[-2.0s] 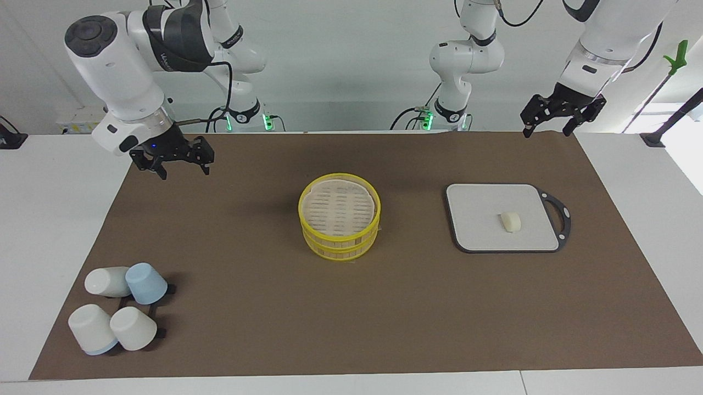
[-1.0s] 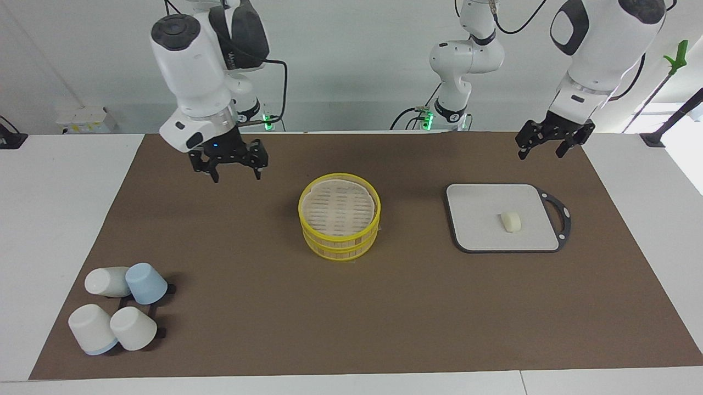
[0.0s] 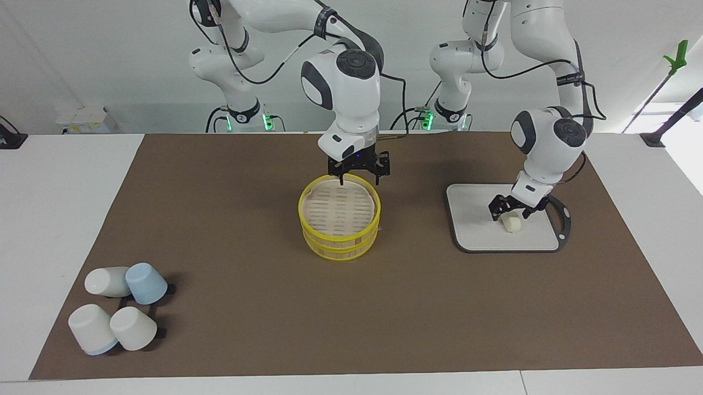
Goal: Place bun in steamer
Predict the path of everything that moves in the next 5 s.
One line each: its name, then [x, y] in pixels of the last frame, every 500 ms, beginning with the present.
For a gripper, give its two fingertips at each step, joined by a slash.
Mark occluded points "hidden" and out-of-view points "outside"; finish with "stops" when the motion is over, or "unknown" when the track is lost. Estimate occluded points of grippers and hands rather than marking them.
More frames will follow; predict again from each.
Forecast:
white bun: [511, 222] [511, 222] [511, 222] [511, 223] [512, 223] [513, 211] [506, 196] [440, 192] [379, 206] [350, 216] [349, 218]
yellow-rimmed steamer lid: [339, 211] [339, 211] [339, 211] [339, 211] [339, 211] [337, 211] [333, 213] [288, 223] [233, 240] [215, 249] [218, 250]
robot's left gripper: [496, 220]/[524, 217] [495, 222]/[522, 220] [497, 221]/[524, 219] [504, 223]/[514, 222] [505, 223]/[514, 222] [516, 208]/[526, 207] [499, 194]/[510, 193] [433, 191]/[445, 190] [369, 207]/[380, 207] [344, 216]/[354, 216] [337, 221]/[359, 221]
robot's right gripper: [343, 184]/[375, 184] [361, 193]/[392, 195] [363, 193]/[393, 199] [364, 202]/[393, 208] [367, 204]/[397, 208] [376, 208]/[390, 210] [372, 216]/[376, 216] [334, 221]/[338, 221] [277, 232]/[281, 231] [264, 235]/[267, 235] [267, 237]/[271, 237]

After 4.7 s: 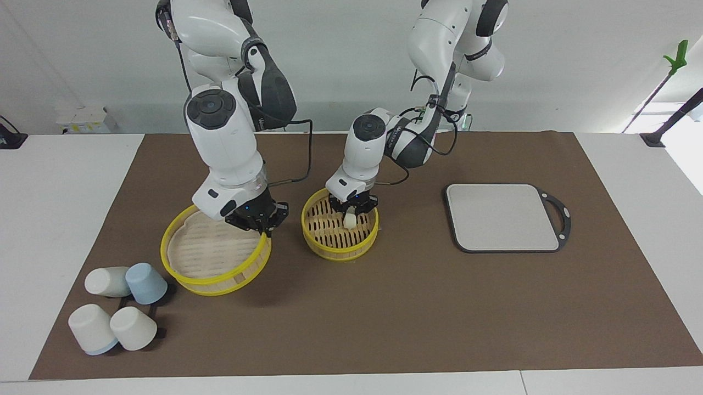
yellow-rimmed steamer lid: [216, 249] [220, 251] [242, 242] [307, 215] [338, 206] stops
robot's left gripper: [344, 220]/[354, 220] [333, 220]/[362, 219] [381, 197]/[412, 193] [480, 175]/[512, 171] [514, 163]/[546, 159] [519, 158]/[552, 154] [523, 157]/[559, 152] [520, 158]/[555, 154] [520, 158]/[555, 154] [526, 157]/[562, 154] [526, 158]/[562, 155]
robot's right gripper: [265, 235]/[268, 235] [268, 237]/[272, 237] [278, 235]/[282, 235] [361, 202]/[364, 202] [379, 208]/[382, 208] [376, 210]/[379, 210] [378, 208]/[381, 208] [377, 211]/[380, 211] [372, 213]/[382, 213] [314, 212]/[350, 209] [231, 194]/[272, 186]

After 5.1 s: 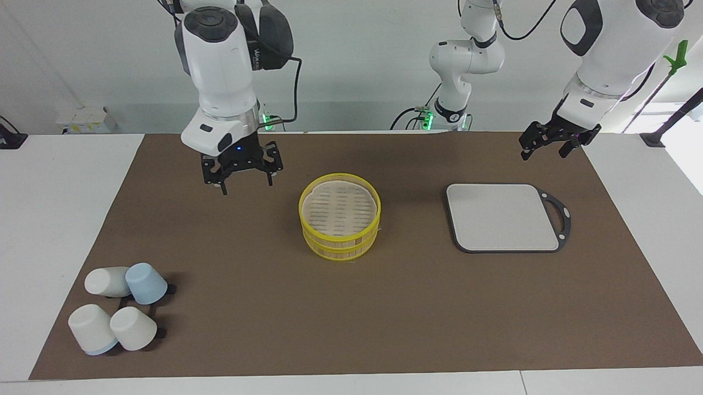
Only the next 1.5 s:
robot's right gripper: [225, 191]/[266, 183] [191, 179]/[232, 173] [178, 178]/[219, 173] [176, 177]/[217, 172]

